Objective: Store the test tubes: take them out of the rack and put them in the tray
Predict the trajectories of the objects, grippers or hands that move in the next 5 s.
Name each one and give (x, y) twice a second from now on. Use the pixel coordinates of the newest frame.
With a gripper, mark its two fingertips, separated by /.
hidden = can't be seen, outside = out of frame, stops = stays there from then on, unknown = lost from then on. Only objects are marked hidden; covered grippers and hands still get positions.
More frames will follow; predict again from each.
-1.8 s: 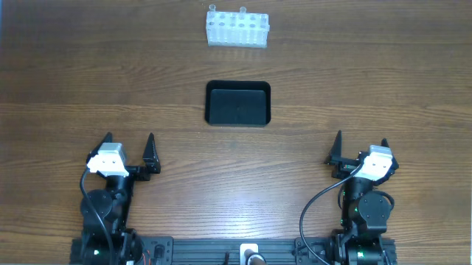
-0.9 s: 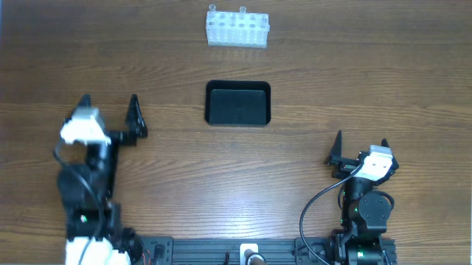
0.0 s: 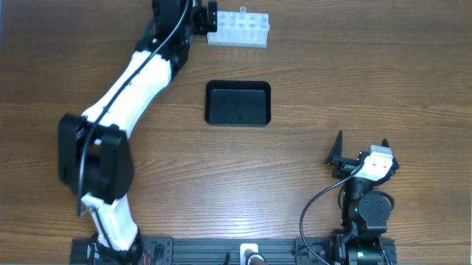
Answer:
clear test tube: (212, 21) (212, 21) hidden hidden hidden hidden hidden hidden hidden hidden (215, 96)
robot's left gripper: outside/(211, 1) outside (194, 4)/(224, 4) (200, 7)/(220, 7) (206, 5)/(217, 5) (210, 5)/(216, 5) (211, 5)/(215, 5) outside outside (216, 66)/(220, 67) (216, 76)/(220, 77)

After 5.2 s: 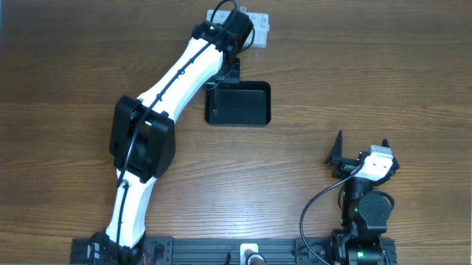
clear test tube: (215, 96) (217, 100) (218, 105) (215, 106) stops
robot's left gripper: (217, 80)/(221, 80) (217, 85)/(221, 85) (216, 87)/(221, 87) (206, 62)/(238, 61) (205, 14)/(241, 12) (210, 14)/(243, 16) (214, 10)/(243, 12) (218, 12)/(245, 14) (219, 16)/(241, 18) (223, 17)/(238, 18) (225, 15)/(237, 16)

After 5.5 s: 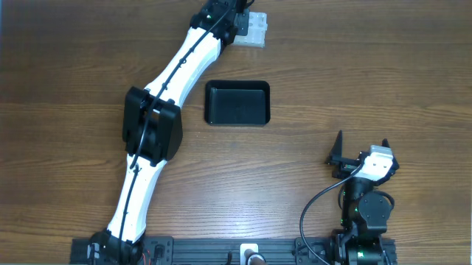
clear test tube: hidden hidden hidden (223, 88) (226, 98) (226, 102) (226, 105) stops
robot's left gripper: (229, 13)/(235, 13) (230, 12)/(234, 13) outside (221, 74)/(225, 73) (225, 84)/(229, 83) (226, 87)/(229, 86) (223, 86)/(227, 86) (220, 89)/(230, 87) (209, 12)/(243, 10) outside outside

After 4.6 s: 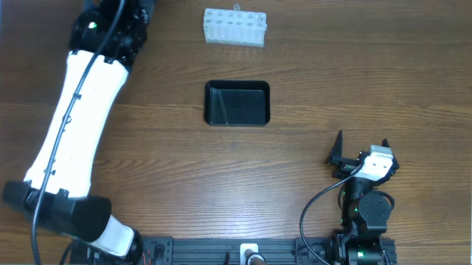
robot's left gripper: outside (58, 11)/(116, 14) (77, 114)/(127, 116) (106, 128)/(147, 132) (110, 131)/(150, 135) stops
robot's right gripper: (342, 132)/(383, 140) (342, 132)/(383, 140) (342, 132)/(383, 140) (342, 132)/(383, 140) (342, 132)/(383, 140) (342, 132)/(383, 140) (342, 132)/(383, 140) (329, 114)/(369, 115) (268, 66)/(303, 55) (218, 43)/(251, 32) (208, 18)/(241, 13)

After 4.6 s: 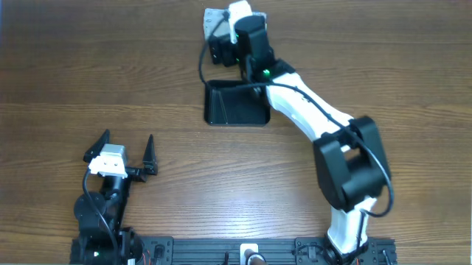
clear test tube: hidden hidden hidden hidden hidden hidden hidden (240, 87) (239, 95) (240, 105) (244, 112)
robot's right gripper: (212, 37)/(245, 27) (210, 17)/(242, 13) (225, 5)/(254, 4) (231, 10)/(247, 9) (236, 10)/(242, 9) (237, 9)/(241, 9) outside (243, 37)/(244, 37) (238, 79)/(242, 79) (237, 85)/(242, 85) (234, 86)/(245, 86)

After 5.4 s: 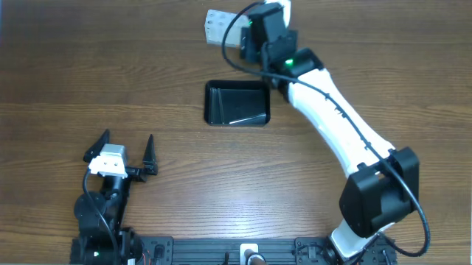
clear test tube: hidden hidden hidden hidden hidden hidden hidden (237, 99) (236, 103) (237, 108) (242, 110)
robot's right gripper: (250, 34)/(280, 36) (254, 22)/(285, 23) (257, 24)/(277, 24) (263, 23)/(269, 24) (264, 23)/(266, 23) (264, 13)/(266, 13) (268, 22)/(270, 22) (243, 71)/(244, 71) (237, 84)/(240, 84) (237, 91)/(243, 92) (238, 59)/(265, 58)

